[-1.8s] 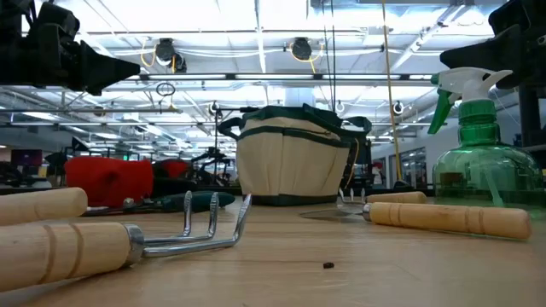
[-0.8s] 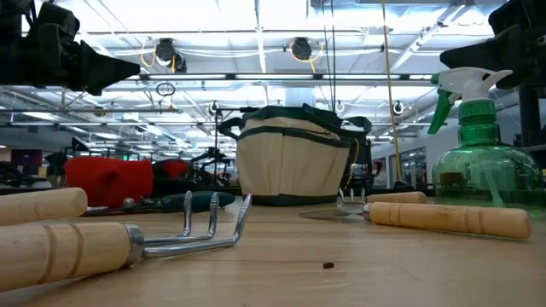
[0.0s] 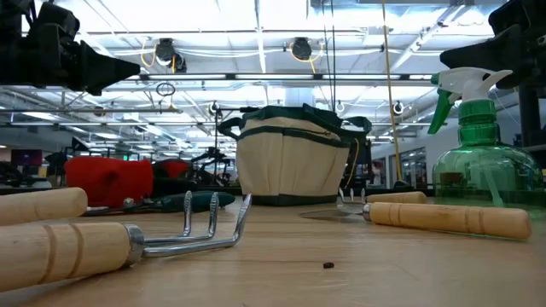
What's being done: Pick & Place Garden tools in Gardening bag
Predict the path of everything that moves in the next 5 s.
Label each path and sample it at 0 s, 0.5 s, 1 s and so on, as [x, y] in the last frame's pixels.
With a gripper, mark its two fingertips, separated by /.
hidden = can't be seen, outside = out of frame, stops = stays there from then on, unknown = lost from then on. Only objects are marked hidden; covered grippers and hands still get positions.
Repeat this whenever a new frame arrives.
robot's left gripper: [141, 69]/[140, 69] [141, 69]/[140, 69] [141, 69]/[140, 68] [141, 69]/[140, 68] [141, 69]/[140, 69] [141, 69]/[140, 69] [141, 69]/[140, 69] [141, 69]/[140, 69] [141, 69]/[140, 69] [140, 59]/[140, 59] [138, 45]/[137, 43]
robot's right gripper: [445, 70]/[445, 70] [445, 70]/[445, 70] [445, 70]/[445, 70] [445, 70]/[445, 70] [445, 70]/[445, 70] [445, 70]/[445, 70] [445, 70]/[445, 70] [445, 66]/[445, 66] [443, 46]/[443, 46] [447, 32]/[441, 35] [443, 7]/[422, 23]

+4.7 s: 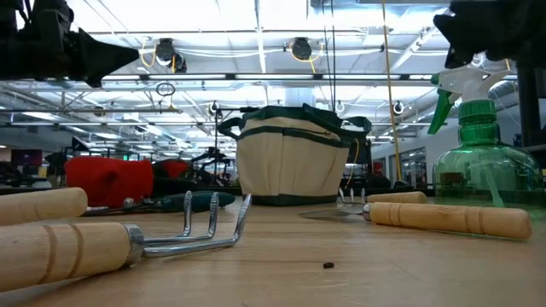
green spray bottle: [486, 145] [486, 145] [486, 145] [486, 145] [486, 145] [487, 145] [468, 133] [420, 106] [325, 33] [306, 53] [308, 112]
robot's left gripper: [139, 54]/[139, 53] [137, 44]/[137, 43] [137, 44]/[137, 43] [137, 44]/[137, 43] [153, 42]/[153, 40] [178, 28]/[178, 27] [182, 36]/[182, 34] [182, 36]/[182, 35] [182, 36]/[182, 35] [182, 36]/[182, 35] [183, 42]/[183, 42]
robot's right gripper: [449, 21]/[434, 31] [436, 8]/[414, 26] outside outside/[406, 15] [436, 24]/[443, 50] [446, 50]/[457, 73] [446, 82]/[456, 99] [449, 87]/[450, 91] outside [322, 15]/[321, 17] [321, 82]/[320, 84]

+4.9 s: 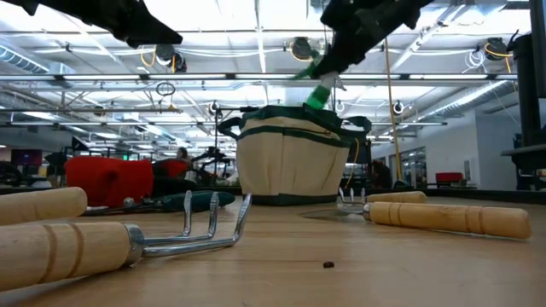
green spray bottle: [307, 108] [311, 125] [310, 122] [314, 132] [319, 136] [323, 140] [331, 145] [343, 151] hidden hidden hidden
beige and green gardening bag: [294, 156] [295, 155] [297, 156] [297, 156] [302, 157] [308, 159] [318, 160] [336, 161] [340, 161] stops
robot's left gripper: [183, 41]/[183, 40] [182, 45]/[182, 45] [180, 52]/[180, 51] [180, 52]/[180, 51] [180, 51]/[180, 51] [180, 51]/[180, 51] [180, 52]/[180, 51] [180, 52]/[180, 51] [180, 52]/[180, 52] stops
robot's right gripper: [316, 74]/[315, 75] [325, 104]/[323, 104] [312, 96]/[309, 95] [318, 114]/[315, 113] [319, 125]/[317, 123] [321, 120]/[322, 119] [347, 123]/[349, 123] [353, 125]/[357, 126] [351, 125]/[358, 125] [347, 122]/[355, 122] [350, 122]/[352, 122]

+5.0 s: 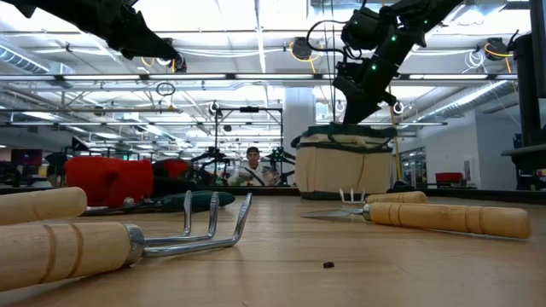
beige and green gardening bag: [344, 161] [342, 160] [326, 157] [316, 154] stops
wooden-handled hand rake: [383, 200] [383, 200] [401, 201] [412, 201] stops
robot's left gripper: [178, 56]/[178, 56] [201, 51]/[201, 51] [249, 69]/[247, 69] [283, 101]/[272, 107] [274, 117]/[269, 120] [266, 123]/[265, 123] [265, 124]/[265, 124] [269, 121]/[269, 121] [270, 121]/[268, 121] [268, 124]/[266, 125] [272, 119]/[261, 126]
robot's right gripper: [350, 122]/[352, 122] [348, 123]/[350, 124] [331, 113]/[332, 114] [320, 113]/[321, 115] [322, 115]/[323, 116] [331, 121]/[332, 121] [349, 117]/[351, 117] [346, 116]/[348, 116] [343, 114]/[347, 115] [337, 111]/[342, 113] [337, 111]/[342, 112]

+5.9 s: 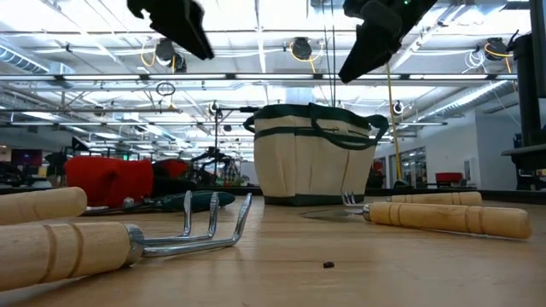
red and black gardening gloves: [130, 182] [130, 182] [140, 183] [138, 183] [161, 152] [190, 113] [224, 80] [282, 74] [316, 79] [311, 100] hidden
robot's left gripper: [211, 61]/[204, 61] [131, 149]/[119, 150] [132, 166]/[125, 168] [145, 143]/[150, 132] [137, 184]/[139, 182] [139, 180]/[140, 179] [219, 60]/[219, 58] [283, 31]/[284, 28] [309, 98]/[310, 96] [291, 117]/[292, 115] [291, 139]/[291, 137]
robot's right gripper: [343, 74]/[346, 78] [342, 66]/[344, 72] [325, 72]/[328, 76] [325, 74]/[328, 78] [330, 92]/[333, 95] [330, 92]/[332, 94] [338, 103]/[333, 104] [330, 107]/[325, 104] [334, 118]/[334, 117] [334, 118]/[334, 118] [331, 114]/[331, 114]

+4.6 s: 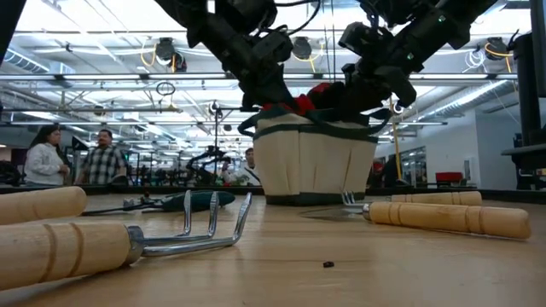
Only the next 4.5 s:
beige and green gardening bag: [315, 156] [309, 154] [307, 153] stops
robot's left gripper: [291, 121]/[292, 120] [289, 138]/[290, 136] [288, 153]/[289, 152] [292, 157]/[293, 151] [281, 100]/[279, 90] [254, 92]/[245, 83] [270, 97]/[259, 95] [262, 115]/[260, 115] [267, 115]/[259, 115] [277, 101]/[277, 101]
robot's right gripper: [332, 115]/[332, 115] [331, 114]/[331, 114] [325, 106]/[325, 106] [325, 108]/[325, 108] [326, 110]/[326, 110] [327, 108]/[324, 108] [322, 59]/[319, 60] [306, 86]/[306, 86] [309, 101]/[309, 101] [312, 134]/[312, 134]

